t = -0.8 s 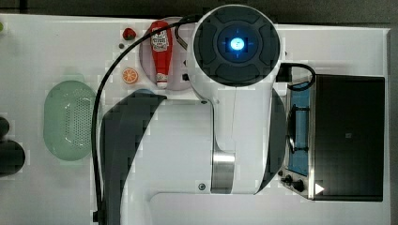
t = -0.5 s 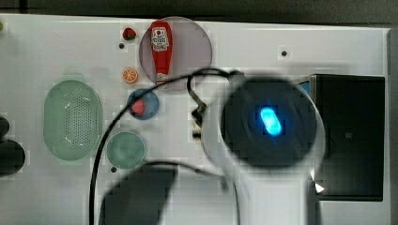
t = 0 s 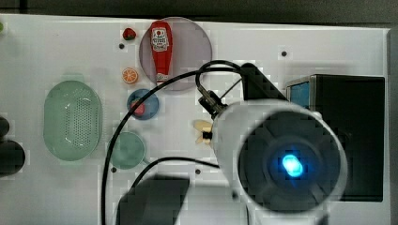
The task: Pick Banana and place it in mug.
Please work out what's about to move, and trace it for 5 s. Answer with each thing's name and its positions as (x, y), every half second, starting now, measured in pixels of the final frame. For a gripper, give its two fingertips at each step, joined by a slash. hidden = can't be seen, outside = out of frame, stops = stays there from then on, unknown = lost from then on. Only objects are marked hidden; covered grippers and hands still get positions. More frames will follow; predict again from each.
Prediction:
peeled yellow toy banana: (205, 132) hidden hidden (205, 132) (205, 132) (206, 131) (206, 130) (203, 135) hidden hidden (125, 142)
gripper: (246, 139)/(215, 107) (228, 142)/(199, 129) (222, 136)/(194, 134) (226, 133)/(201, 138) (222, 137)/(199, 142) (221, 137)/(210, 139) (223, 137)/(210, 139) (223, 135)/(206, 138) (181, 134)/(164, 135) (139, 142)/(123, 143) (131, 140)/(117, 141)

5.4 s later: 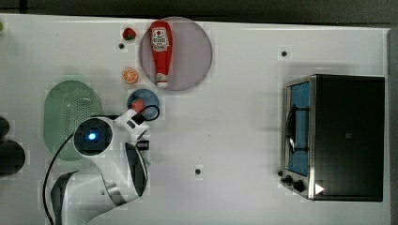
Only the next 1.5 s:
gripper: (136, 147)/(123, 147) (144, 147)/(117, 146) (148, 138)/(117, 135) (202, 135)/(163, 119)

